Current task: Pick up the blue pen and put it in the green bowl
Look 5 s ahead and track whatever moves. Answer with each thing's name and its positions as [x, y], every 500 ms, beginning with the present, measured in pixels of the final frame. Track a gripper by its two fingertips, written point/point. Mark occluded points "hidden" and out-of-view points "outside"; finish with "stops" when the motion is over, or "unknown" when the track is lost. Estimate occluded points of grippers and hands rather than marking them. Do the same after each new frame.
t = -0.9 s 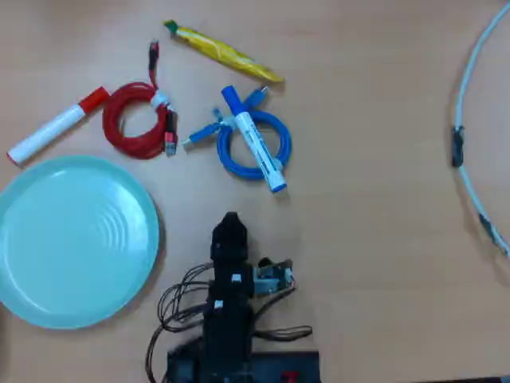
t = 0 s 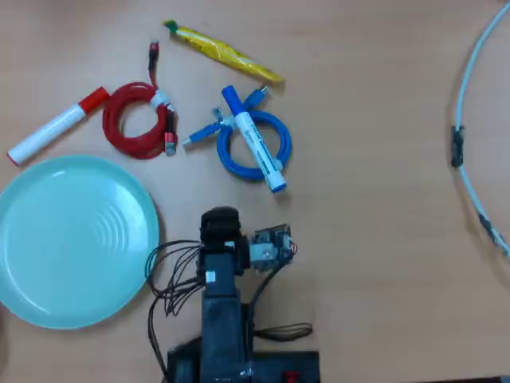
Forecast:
blue marker pen: [254, 140] [254, 140] [254, 140] [254, 140] [254, 140] [254, 140] [254, 140] [251, 141] [245, 144] [243, 145] [216, 149]
gripper: [219, 209]/[221, 222] [237, 167]/[234, 180] [250, 108]/[244, 120] [250, 125]/[240, 133] [251, 134]/[239, 143] [268, 116]/[238, 142] [268, 121]/[238, 145] [253, 134]/[240, 144] [244, 142]/[241, 145] [244, 147]/[241, 150] [229, 132]/[227, 135]

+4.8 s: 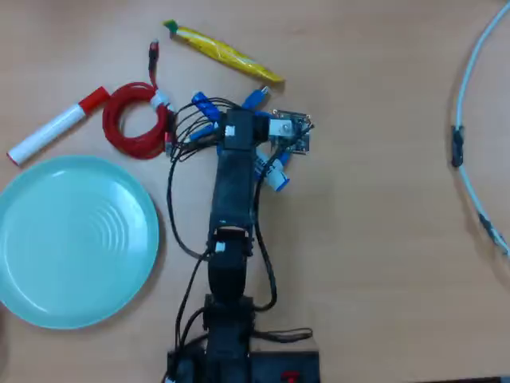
blue marker pen: [240, 141] [180, 160] [119, 178] [68, 197] [57, 211] [63, 226] [73, 236] [73, 220] [73, 198] stops
gripper: [241, 137]/[238, 140] [196, 129]/[194, 134] [113, 147]/[113, 152] [54, 182]/[55, 187] [28, 201]/[30, 205] [57, 221]/[59, 224] [58, 220]/[60, 224] [60, 206]/[73, 231] [69, 201]/[89, 238] [92, 213]/[92, 213] [191, 181]/[191, 181]

